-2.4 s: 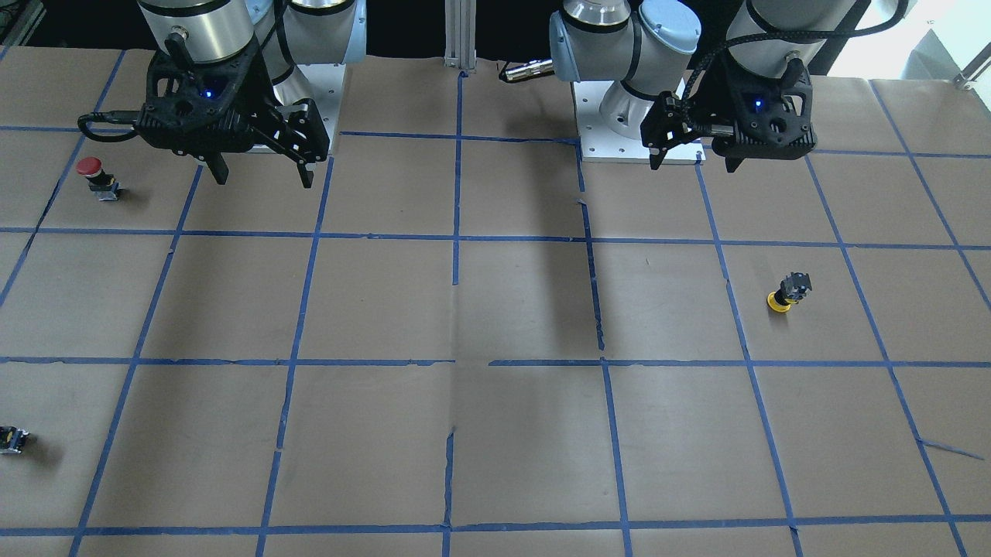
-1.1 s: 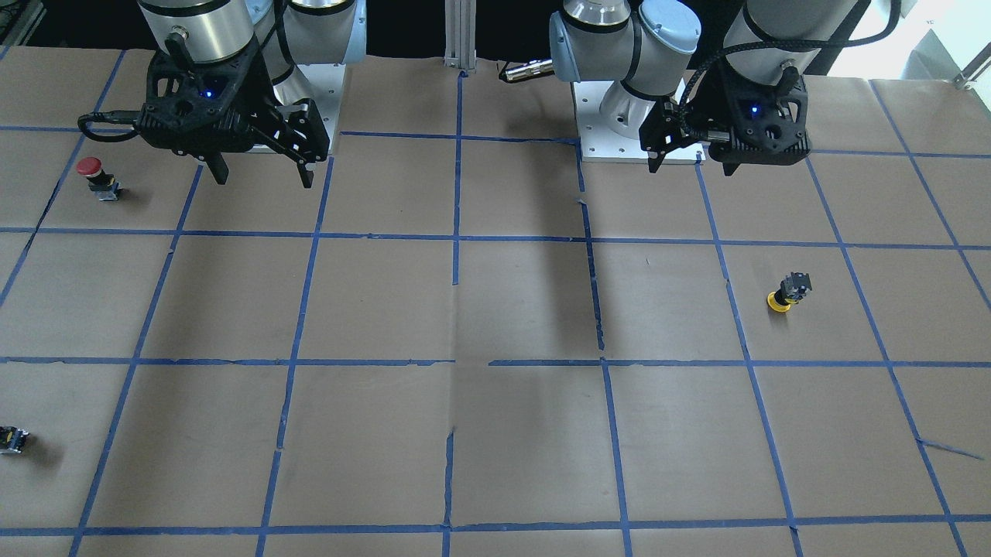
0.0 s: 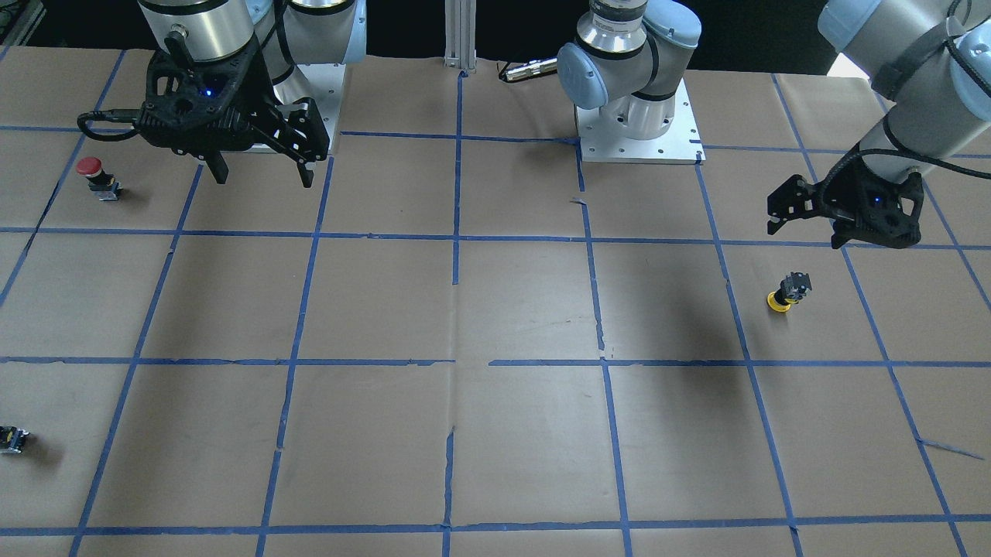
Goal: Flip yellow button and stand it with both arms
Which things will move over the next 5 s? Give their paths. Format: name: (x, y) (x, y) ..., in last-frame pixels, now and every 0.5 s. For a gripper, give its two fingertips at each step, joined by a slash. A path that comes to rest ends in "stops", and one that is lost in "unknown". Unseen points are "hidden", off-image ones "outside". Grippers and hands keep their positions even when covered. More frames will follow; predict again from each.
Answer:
yellow push button: (790, 292) (790, 292) (790, 292) (790, 292) (783, 290) (718, 272) (613, 243) (511, 215) (480, 205) (450, 196) (420, 187)
robot's left gripper: (827, 243)/(769, 230) (844, 275)/(792, 258) (821, 287)/(776, 272) (805, 290)/(778, 280) (800, 284)/(783, 279) (734, 264)/(716, 262) (611, 234)/(600, 233) (518, 205)/(514, 205) (467, 192)/(468, 193) (435, 184)/(436, 186) (429, 181)/(430, 183)
robot's right gripper: (306, 183)/(228, 180) (306, 183)/(229, 180) (306, 183)/(229, 179) (307, 183)/(229, 180) (305, 183)/(228, 180) (303, 179)/(224, 175) (296, 183)/(216, 177) (272, 211)/(210, 198) (277, 214)/(254, 205) (326, 182)/(323, 176) (371, 167)/(367, 164)

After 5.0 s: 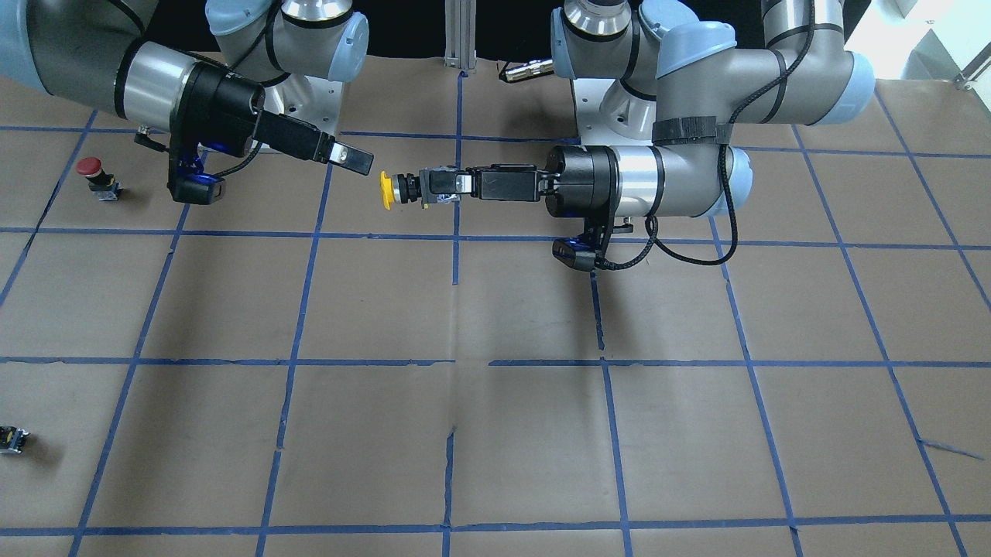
yellow push button: (420, 187) (420, 187) (420, 187) (420, 187) (420, 187) (420, 187) (420, 187) (420, 187) (420, 187) (398, 198) (365, 215)
robot's left gripper: (429, 181)/(430, 183) (429, 181)/(430, 184) (429, 181)/(430, 183) (429, 180)/(431, 183) (429, 180)/(431, 182) (429, 180)/(431, 182) (430, 179)/(431, 181) (430, 180)/(432, 182) (430, 180)/(432, 182) (438, 177)/(442, 184) (449, 166)/(445, 169)
robot's right gripper: (371, 167)/(367, 164) (381, 161)/(383, 163) (382, 171)/(386, 174) (392, 176)/(394, 177) (392, 178)/(393, 179) (389, 191)/(391, 191) (399, 193)/(400, 194) (409, 191)/(408, 191) (411, 189)/(410, 189) (409, 188)/(408, 188) (358, 215)/(356, 216)

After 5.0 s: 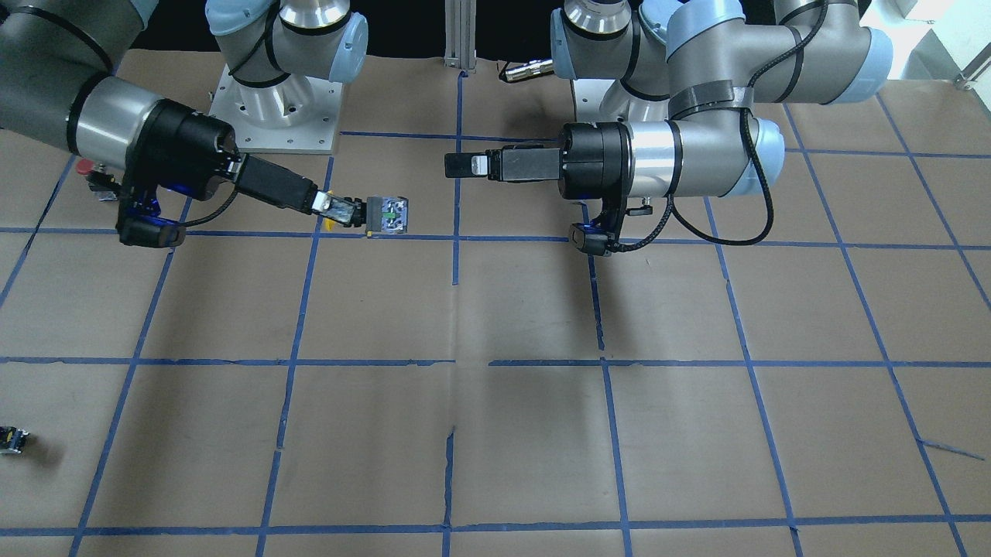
yellow push button: (365, 215) (303, 225) (241, 236) (176, 247) (110, 259) (45, 271) (48, 275) (51, 280) stops
robot's left gripper: (449, 166)/(445, 169) (506, 226)/(484, 238) (606, 282)/(569, 298) (708, 271)/(648, 275) (762, 213)/(695, 220) (728, 213)/(662, 218) (706, 201)/(637, 200) stops
robot's right gripper: (358, 215)/(356, 216) (307, 241)/(295, 245) (252, 232)/(227, 243) (171, 229)/(145, 245) (100, 252)/(78, 272) (54, 261)/(42, 283) (58, 269)/(47, 290) (63, 268)/(51, 289) (61, 255)/(34, 297) (31, 236)/outside (58, 202)/outside

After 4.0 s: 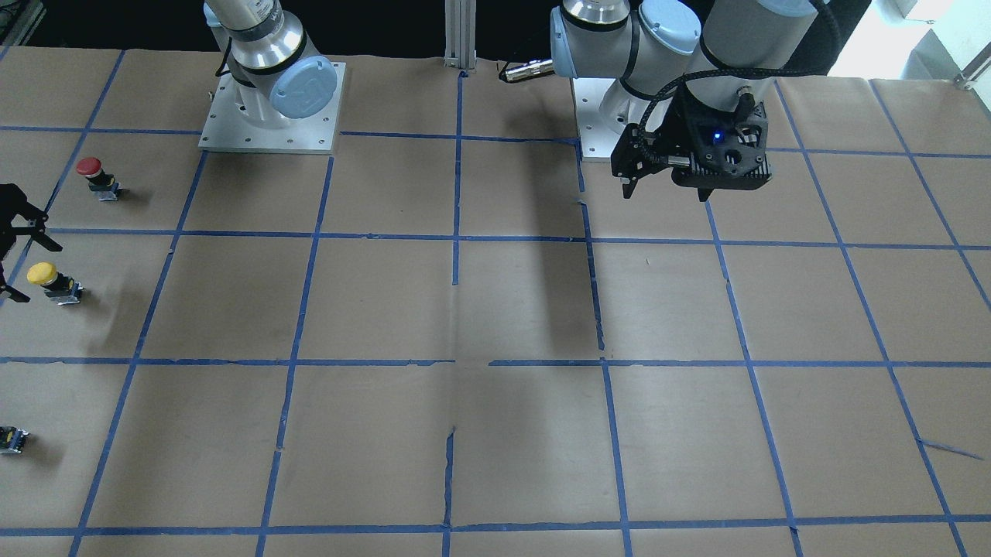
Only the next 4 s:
robot's right gripper: (59, 254)/(31, 297) (30, 235)/outside (64, 201)/outside (211, 188)/(130, 220) (305, 187)/(223, 198) (310, 188)/(227, 188) stops

